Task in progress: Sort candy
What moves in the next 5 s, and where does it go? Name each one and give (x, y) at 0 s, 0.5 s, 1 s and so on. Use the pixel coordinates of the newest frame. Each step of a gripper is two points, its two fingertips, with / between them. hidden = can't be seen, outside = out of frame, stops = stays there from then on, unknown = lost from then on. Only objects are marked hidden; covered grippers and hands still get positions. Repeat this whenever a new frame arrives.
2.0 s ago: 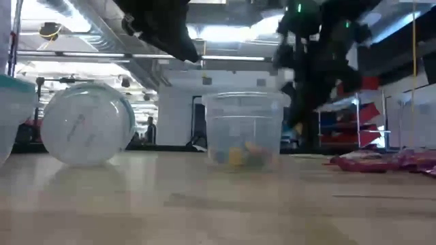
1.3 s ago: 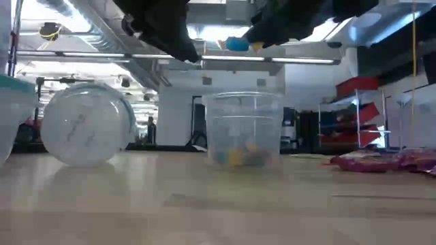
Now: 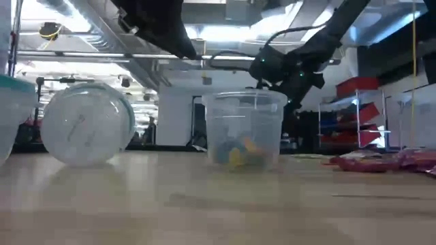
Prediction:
purple candy with orange wrapper ends: hidden hidden hidden hidden hidden (249, 41) (240, 78) (231, 115) (223, 145) stops
shiny clear and pink candy bag: (371, 157) (371, 157) (371, 157) (371, 157) (371, 157) (371, 157) (371, 157) (371, 157) (371, 157) (371, 157) (354, 157)
robot's left gripper: (185, 55)/(194, 56) (185, 55)/(194, 56) (185, 56)/(195, 56) (185, 56)/(195, 56) (185, 56)/(195, 56) (185, 54)/(195, 55) (185, 54)/(195, 55) (181, 64)/(189, 68) (183, 101)/(185, 109) (185, 98)/(190, 103) (185, 93)/(190, 98)
robot's right gripper: (249, 155)/(246, 152) (247, 134)/(244, 132) (256, 154)/(252, 151) (258, 161)/(258, 161) (248, 58)/(247, 59) (237, 41)/(233, 44) (254, 43)/(249, 46) (307, 60)/(302, 64) (315, 63)/(314, 65) (383, 141)/(390, 141) (334, 155)/(340, 156)

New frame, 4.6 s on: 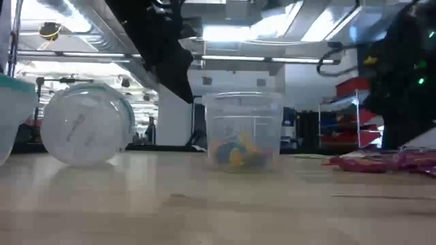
shiny clear and pink candy bag: (371, 157) (349, 157) (327, 158) (310, 158) stops
robot's left gripper: (186, 96)/(191, 101) (185, 93)/(190, 98) (184, 93)/(190, 98) (184, 93)/(190, 98) (184, 93)/(190, 97) (186, 91)/(194, 94) (184, 91)/(191, 95) (177, 95)/(184, 98) (176, 93)/(182, 96) (176, 92)/(183, 95) (175, 89)/(182, 92)
robot's right gripper: (386, 149)/(393, 149) (323, 145)/(328, 146) (361, 137)/(359, 142) (432, 167)/(426, 168) (358, 125)/(362, 125) (285, 112)/(285, 111) (246, 142)/(243, 137) (232, 159)/(227, 151) (220, 160)/(218, 151) (219, 158)/(219, 158) (237, 109)/(237, 109)

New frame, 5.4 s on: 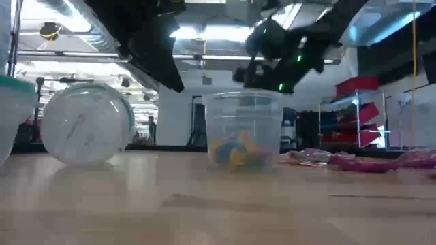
clear lid with teal rim: hidden hidden hidden hidden (245, 115) (252, 66) (243, 71) (244, 79) (243, 83) (242, 90) (242, 90)
robot's left gripper: (174, 86)/(182, 89) (175, 86)/(182, 89) (178, 85)/(186, 87) (177, 85)/(185, 88) (176, 79)/(184, 81) (190, 7)/(201, 3) outside (222, 6)/outside (226, 19)/(238, 10) (236, 43)/(247, 38) (255, 104)/(266, 103)
robot's right gripper: (232, 132)/(231, 129) (226, 156)/(229, 145) (228, 157)/(230, 154) (231, 151)/(231, 151) (240, 84)/(240, 84) (263, 32)/(263, 32) (252, 42)/(252, 42) (258, 53)/(258, 53) (252, 56)/(252, 56) (252, 86)/(252, 86) (258, 91)/(254, 85)

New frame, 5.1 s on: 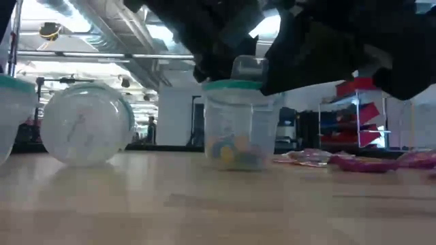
clear plastic candy container: (241, 129) (229, 130) (219, 130) (213, 130) (212, 130) (211, 131) (217, 131) (217, 131) (216, 131) (216, 131) (228, 131)
clear lid with teal rim: (242, 90) (230, 93) (220, 93) (213, 93) (213, 93) (211, 98) (217, 96) (217, 97) (216, 98) (216, 97) (225, 101)
blue wrapped candy: (223, 146) (212, 148) (211, 150) (208, 150) (208, 150) (215, 150) (221, 149) (225, 149) (228, 149) (231, 148) (242, 148)
purple candy with orange wrapper ends: (217, 144) (205, 146) (195, 147) (190, 149) (191, 150) (193, 150) (198, 149) (202, 148) (206, 147) (209, 146) (221, 146)
robot's left gripper: (254, 107)/(264, 106) (247, 55)/(257, 49) (219, 95)/(223, 92) (218, 98)/(223, 96) (212, 122)/(215, 120) (217, 125)/(221, 123) (228, 117)/(234, 114) (227, 87)/(231, 81) (226, 104)/(228, 101) (224, 106)/(227, 104) (226, 122)/(227, 121)
robot's right gripper: (263, 90)/(255, 80) (311, 80)/(286, 75) (277, 120)/(270, 113) (274, 51)/(271, 53) (247, 108)/(247, 108) (247, 101)/(247, 101) (237, 46)/(237, 46) (249, 103)/(249, 103) (260, 99)/(260, 99) (257, 91)/(257, 91) (238, 111)/(238, 111)

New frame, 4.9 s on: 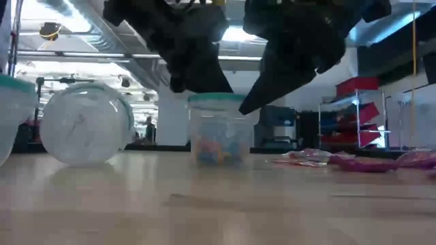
clear plastic candy container: (220, 131) (261, 127) (302, 123) (335, 120) (354, 116) (356, 114) (295, 117) (251, 119) (251, 119) (251, 119) (255, 120)
clear lid with teal rim: (219, 99) (249, 106) (279, 112) (315, 114) (358, 111) (356, 108) (292, 66) (252, 64) (253, 65) (252, 64) (256, 68)
blue wrapped candy: (232, 148) (279, 146) (326, 143) (359, 141) (371, 138) (369, 138) (312, 132) (210, 136) (210, 136) (210, 136) (217, 138)
purple candy with orange wrapper ends: (211, 147) (264, 144) (317, 141) (348, 138) (346, 133) (341, 136) (301, 143) (248, 146) (248, 146) (248, 146) (252, 146)
robot's left gripper: (225, 122)/(227, 120) (225, 122)/(226, 122) (216, 136)/(216, 136) (228, 89)/(228, 89) (242, 38)/(242, 37) (278, 102)/(278, 101) (290, 52)/(290, 51) (276, 82)/(276, 82) (273, 84)/(273, 83) (280, 13)/(280, 12) (265, 102)/(265, 102)
robot's right gripper: (240, 113)/(240, 113) (240, 113)/(240, 113) (258, 90)/(258, 90) (297, 67)/(296, 67) outside/(384, 89) (431, 116)/(339, 105) (356, 127)/(305, 117) (331, 141)/(305, 132) (389, 59)/(371, 65) (355, 40)/(354, 41) (301, 101)/(301, 101)

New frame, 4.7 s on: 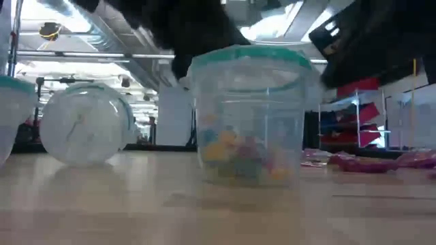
clear plastic candy container: (251, 119) (258, 121) (259, 121) (262, 118) (263, 117) (259, 123) (238, 134) (190, 135) (152, 135) stops
clear lid with teal rim: (251, 64) (259, 70) (261, 70) (263, 64) (264, 61) (260, 73) (240, 104) (191, 111) (152, 118) stops
blue wrapped candy: (210, 136) (221, 140) (224, 140) (226, 139) (228, 138) (231, 140) (229, 145) (184, 145) (147, 144) stops
purple candy with orange wrapper ends: (248, 146) (254, 146) (257, 145) (263, 148) (266, 151) (263, 151) (242, 149) (193, 147) (153, 146) stops
robot's left gripper: (261, 64)/(261, 63) (263, 107)/(263, 106) (263, 108)/(263, 108) (260, 115)/(260, 114) (270, 135)/(270, 134) (269, 133)/(269, 133) (234, 137)/(234, 137) (176, 114)/(176, 114) (171, 51)/(171, 51) (100, 49)/(96, 44) outside
robot's right gripper: (328, 84)/(327, 84) (307, 92)/(307, 92) (278, 82)/(278, 82) (282, 118)/(282, 118) (284, 119)/(284, 119) (302, 66)/(302, 66) (318, 59)/(318, 59) (326, 52)/(326, 52) (322, 56)/(322, 56) (314, 58)/(314, 58) (304, 40)/(304, 40)

